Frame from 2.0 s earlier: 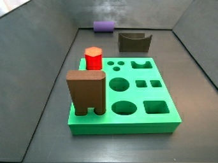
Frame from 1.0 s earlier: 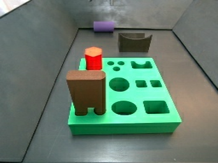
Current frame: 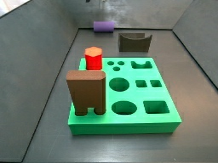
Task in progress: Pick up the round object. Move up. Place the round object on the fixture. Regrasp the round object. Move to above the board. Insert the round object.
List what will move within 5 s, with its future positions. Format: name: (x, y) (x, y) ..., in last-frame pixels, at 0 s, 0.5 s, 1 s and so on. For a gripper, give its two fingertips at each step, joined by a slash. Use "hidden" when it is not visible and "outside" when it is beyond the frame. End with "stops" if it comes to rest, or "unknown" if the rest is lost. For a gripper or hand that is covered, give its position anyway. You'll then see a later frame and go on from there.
gripper: (102, 8)/(89, 3) (100, 9)/(89, 4) (101, 10)/(93, 4) (101, 10)/(94, 4) (102, 17)/(95, 10) (102, 23)/(97, 16) (101, 29)/(97, 21) (102, 33)/(99, 24) (101, 34)/(100, 26) (100, 37)/(100, 29) (99, 34)/(99, 31)

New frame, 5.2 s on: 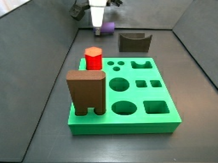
purple cylinder: (104, 28) (104, 24) (104, 18) (104, 9) (104, 3) hidden hidden hidden hidden (137, 0) (136, 1)
gripper: (99, 34)/(99, 30) (98, 33)/(98, 30) (98, 24)/(98, 21) (99, 16)/(98, 13) (98, 4)/(98, 1) outside outside outside outside (145, 4)/(134, 5) (145, 4)/(134, 5)

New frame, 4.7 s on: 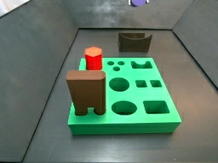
purple cylinder: (137, 0) (136, 2) (135, 15) (134, 26) (133, 31) (133, 35) stops
gripper: (145, 4)/(134, 5) (145, 4)/(134, 5) (143, 15)/(132, 15) (141, 34)/(132, 33) (141, 38)/(132, 37) (148, 36)/(127, 36) (151, 21)/(129, 21) (155, 7)/(131, 5) (157, 2)/outside (156, 2)/outside (154, 1)/outside

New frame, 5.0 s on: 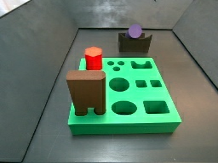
purple cylinder: (133, 35) (133, 35) (133, 35) (133, 35) (133, 35) (133, 35) (133, 35) (133, 34) (134, 23) (134, 8) hidden
gripper: (154, 1)/outside outside outside outside (146, 16)/(125, 15) (144, 31)/(124, 31) (144, 36)/(124, 37) (139, 36)/(130, 36) (139, 25)/(130, 24) (140, 10)/(130, 9) outside

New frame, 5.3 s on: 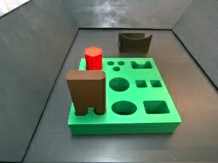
purple cylinder: hidden hidden hidden hidden hidden (120, 14) (121, 24) (123, 41) (125, 57) (123, 63) (121, 67)
gripper: outside outside outside outside outside outside (138, 17)/(118, 15) (142, 38)/(123, 36) (135, 57)/(119, 55) (132, 67)/(116, 65) (129, 68)/(113, 67)

